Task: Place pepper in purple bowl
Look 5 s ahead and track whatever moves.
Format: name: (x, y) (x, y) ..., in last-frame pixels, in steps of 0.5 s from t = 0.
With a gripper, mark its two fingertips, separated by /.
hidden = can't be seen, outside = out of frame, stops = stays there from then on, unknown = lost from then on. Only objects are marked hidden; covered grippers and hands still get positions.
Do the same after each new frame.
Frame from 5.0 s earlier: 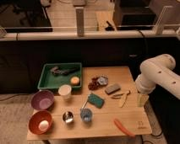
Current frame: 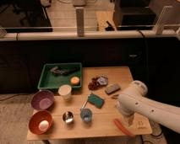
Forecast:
long red pepper: (123, 129) (123, 128) (123, 128) (123, 128) (123, 128) (123, 128) (123, 128) (122, 129) (120, 130) (120, 129) (124, 122)
robot's right gripper: (128, 123)/(113, 104) (127, 124)/(112, 106) (126, 125)/(111, 108) (126, 126)/(111, 110) (127, 127)/(111, 111) (127, 126)/(108, 114) (127, 126)/(107, 119) (124, 127)/(111, 123) (122, 126)/(113, 124) (125, 124)/(119, 120) (126, 117)/(122, 113)

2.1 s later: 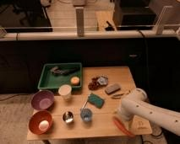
long red pepper: (123, 128) (123, 128) (123, 128) (121, 130) (120, 131) (121, 127) (123, 122) (116, 119) (109, 116) (102, 114) (94, 111)
robot's right gripper: (127, 127)/(111, 111) (127, 125)/(108, 116) (127, 126)/(107, 120) (123, 126)/(112, 123) (122, 126)/(113, 124) (126, 123)/(120, 118) (124, 115)/(122, 112) (107, 107)/(106, 105) (94, 98)/(92, 97) (88, 98)/(87, 97) (84, 93)/(83, 93)

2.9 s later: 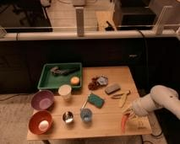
long red pepper: (124, 122) (117, 119) (110, 117) (103, 114) (96, 111) (89, 109) (82, 106) (75, 104) (67, 101) (60, 98) (53, 96)
robot's right gripper: (126, 117)/(122, 113) (111, 108)/(110, 107) (96, 99)/(94, 98) (89, 98)/(87, 97) (85, 93)/(84, 93) (78, 93)/(77, 92) (72, 92)/(71, 92) (67, 92)/(66, 92) (61, 91)/(60, 90) (55, 90)/(53, 90) (52, 91)/(50, 90)

